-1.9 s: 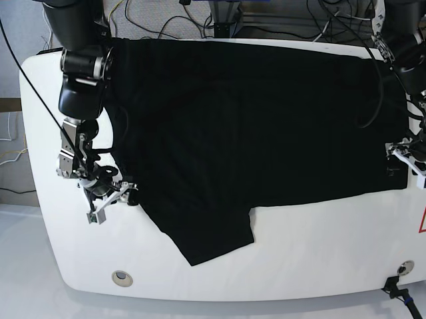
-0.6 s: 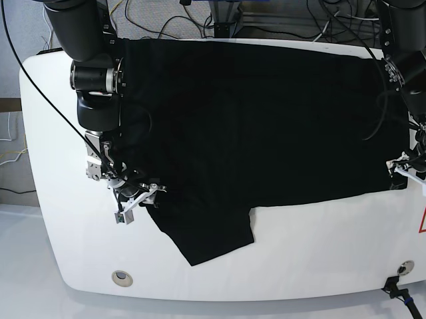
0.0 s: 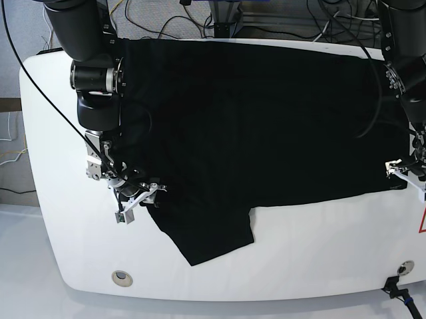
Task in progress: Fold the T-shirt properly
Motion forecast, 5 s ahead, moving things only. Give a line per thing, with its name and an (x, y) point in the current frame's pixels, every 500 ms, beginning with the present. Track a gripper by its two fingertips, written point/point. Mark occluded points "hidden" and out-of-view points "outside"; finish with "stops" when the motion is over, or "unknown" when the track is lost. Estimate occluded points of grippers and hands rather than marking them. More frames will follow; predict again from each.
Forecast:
robot's left gripper: (419, 186)/(394, 191) (416, 179)/(390, 184) (407, 178)/(382, 184) (411, 179)/(386, 184) (418, 181)/(392, 186) (413, 194)/(386, 199) (407, 184)/(381, 189) (402, 180)/(384, 183) (396, 181)/(389, 182) (397, 187)/(396, 187) (397, 187)/(396, 187)

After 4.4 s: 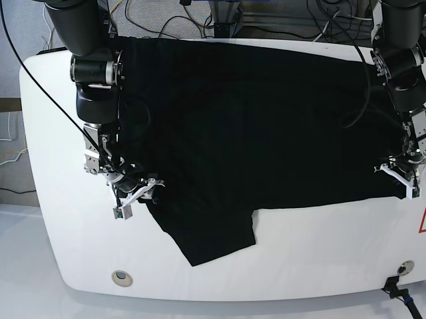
black T-shirt: (247, 135) (247, 135) (248, 135) (249, 135) (250, 129) (245, 120) (240, 113) (237, 110) (234, 107) stops
robot's left gripper: (397, 187)/(396, 187) (397, 187)/(396, 187) (390, 189)/(389, 189) (394, 198)/(393, 198) (406, 187)/(406, 187) (399, 183)/(398, 182) (394, 164)/(393, 163) (395, 152)/(394, 152) (420, 145)/(419, 144) (402, 159)/(399, 158) (408, 181)/(388, 180)
robot's right gripper: (159, 204)/(147, 202) (159, 204)/(147, 202) (158, 201)/(158, 201) (157, 203)/(156, 203) (156, 189)/(155, 189) (146, 173)/(146, 173) (141, 140)/(140, 140) (149, 136)/(149, 136) (144, 121)/(143, 122) (145, 116)/(144, 117) (144, 121)/(144, 121)

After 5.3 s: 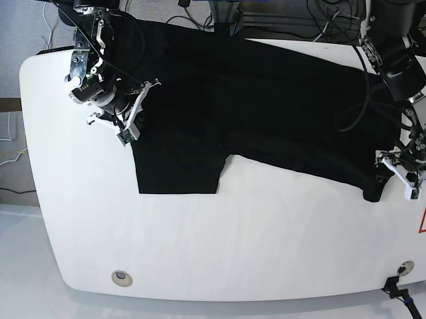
robot's left gripper: (404, 189)/(377, 187) (397, 192)/(371, 196) (397, 194)/(372, 201) (391, 193)/(379, 196) (385, 193)/(385, 193) (394, 200)/(394, 201) (407, 201)/(407, 201) outside outside/(425, 126) outside/(410, 163) (403, 156)/(380, 156)
robot's right gripper: (145, 122)/(144, 122) (145, 122)/(144, 122) (145, 122)/(144, 122) (145, 124)/(144, 124) (145, 124)/(144, 124) (145, 124)/(144, 124) (149, 124)/(148, 124) (149, 124)/(148, 125) (150, 126)/(150, 126) stops

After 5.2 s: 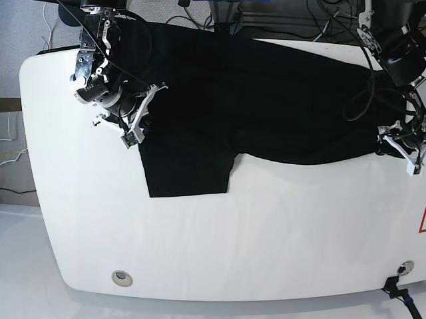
black T-shirt: (240, 102) (240, 102) (243, 102) (245, 96) (248, 89) (249, 84) (246, 81) (243, 79) stops
robot's left gripper: (402, 157)/(379, 157) (397, 157)/(391, 157) (399, 160)/(398, 160) (414, 142)/(413, 142) (418, 109)/(417, 109) (413, 99)/(413, 99) (404, 107)/(403, 107) (407, 108)/(398, 105) (421, 123)/(393, 114) (405, 138)/(376, 128) (342, 120)/(342, 120)
robot's right gripper: (152, 126)/(151, 126) (153, 126)/(152, 126) (153, 126)/(152, 126) (153, 126)/(152, 126) (153, 126)/(152, 126) (152, 142)/(151, 142) (147, 105)/(146, 105) (158, 80)/(146, 87) (166, 91)/(147, 103) (166, 116)/(147, 128) (168, 95)/(168, 95)

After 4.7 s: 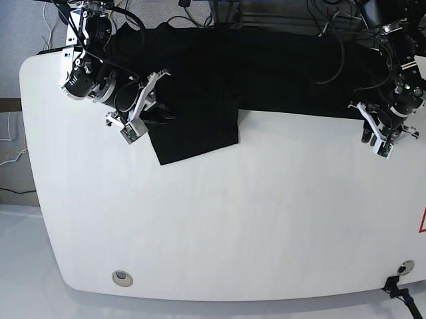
black T-shirt: (240, 78) (243, 82) (248, 92) (251, 108) (252, 112) (253, 112) (253, 112) (252, 111) (253, 107) stops
robot's left gripper: (373, 146)/(365, 142) (339, 103)/(339, 103) (347, 118)/(346, 118) (351, 133)/(351, 133) (353, 135)/(353, 135) (353, 134)/(353, 134) (353, 134)/(353, 134) (353, 134)/(353, 134) (352, 135)/(352, 134) stops
robot's right gripper: (176, 119)/(169, 124) (156, 79)/(156, 79) (160, 100)/(160, 100) (159, 131)/(159, 131) (163, 166)/(151, 173) (178, 195)/(167, 197) (191, 192)/(181, 193) (197, 187)/(196, 187) (208, 153)/(208, 153) (232, 81)/(232, 82) (223, 74)/(212, 95)

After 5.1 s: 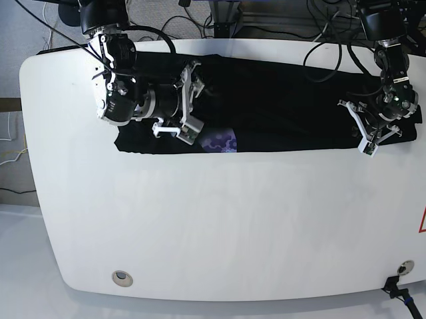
black T-shirt: (254, 106) (254, 106) (254, 106) (254, 106) (254, 105) (254, 105) (252, 102) (250, 101) (247, 103) (245, 108) (230, 124)
robot's left gripper: (349, 135)/(349, 135) (349, 135)/(349, 135) (349, 135)/(349, 135) (349, 136)/(349, 136) (349, 136)/(349, 136) (349, 137)/(349, 136) (350, 137)/(350, 137) (350, 137)/(349, 137) (341, 144)/(341, 144) (341, 139)/(341, 138) (338, 155)/(338, 155)
robot's right gripper: (221, 96)/(207, 116) (238, 116)/(221, 128) (258, 99)/(241, 109) (243, 89)/(232, 106) (255, 85)/(244, 98) (273, 79)/(262, 95) (267, 113)/(254, 129) (232, 137)/(216, 150) (206, 124)/(186, 138) (195, 121)/(191, 124) (171, 152)/(168, 153)

